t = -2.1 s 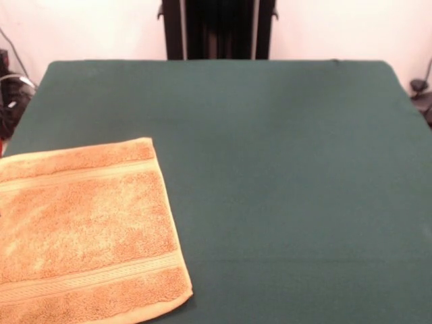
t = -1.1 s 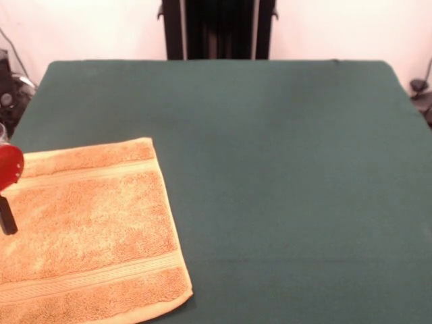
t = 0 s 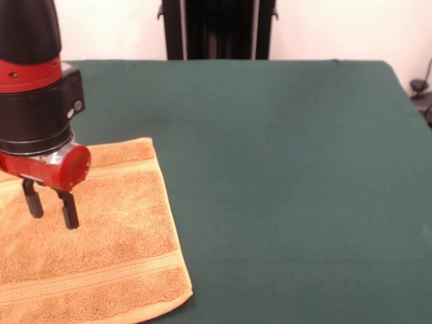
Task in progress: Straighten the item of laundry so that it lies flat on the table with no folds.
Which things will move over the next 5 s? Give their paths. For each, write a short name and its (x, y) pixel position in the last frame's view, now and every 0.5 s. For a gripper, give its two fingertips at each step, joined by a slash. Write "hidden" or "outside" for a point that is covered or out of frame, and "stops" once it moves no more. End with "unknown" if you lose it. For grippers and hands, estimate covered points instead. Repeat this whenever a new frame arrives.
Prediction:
gripper: (76, 226)/(50, 217) (92, 210)/(66, 202) (93, 202)/(69, 194) (99, 201)/(74, 194) (118, 212)/(94, 204) (117, 211)/(93, 204) (120, 210)/(95, 202) (138, 209)/(113, 200) (169, 216)/(145, 206) stops

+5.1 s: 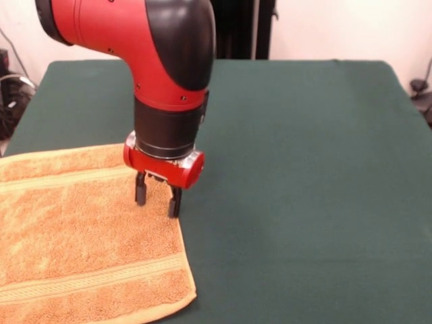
gripper: (170, 216)/(146, 206) (158, 192)/(135, 181) (85, 142)/(63, 129) (42, 139)/(22, 125) (66, 161)/(46, 148) (102, 189)/(82, 177) (106, 194)/(87, 183) (107, 194)/(87, 182) (107, 195)/(87, 183) (110, 196)/(89, 184) (123, 198)/(101, 186)

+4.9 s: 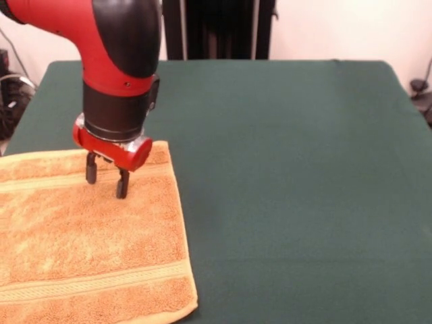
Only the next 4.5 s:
orange towel: (88, 237) (93, 239) (99, 241) (101, 241) (113, 241) (123, 240) (123, 240) (123, 240) (127, 238) (128, 238)
gripper: (118, 196)/(97, 185) (130, 202)/(109, 190) (142, 208)/(121, 196) (145, 209)/(125, 196) (170, 209)/(148, 196) (180, 208)/(159, 196) (180, 207)/(159, 194) (182, 201)/(162, 188) (195, 194)/(175, 182) (196, 192)/(176, 180)

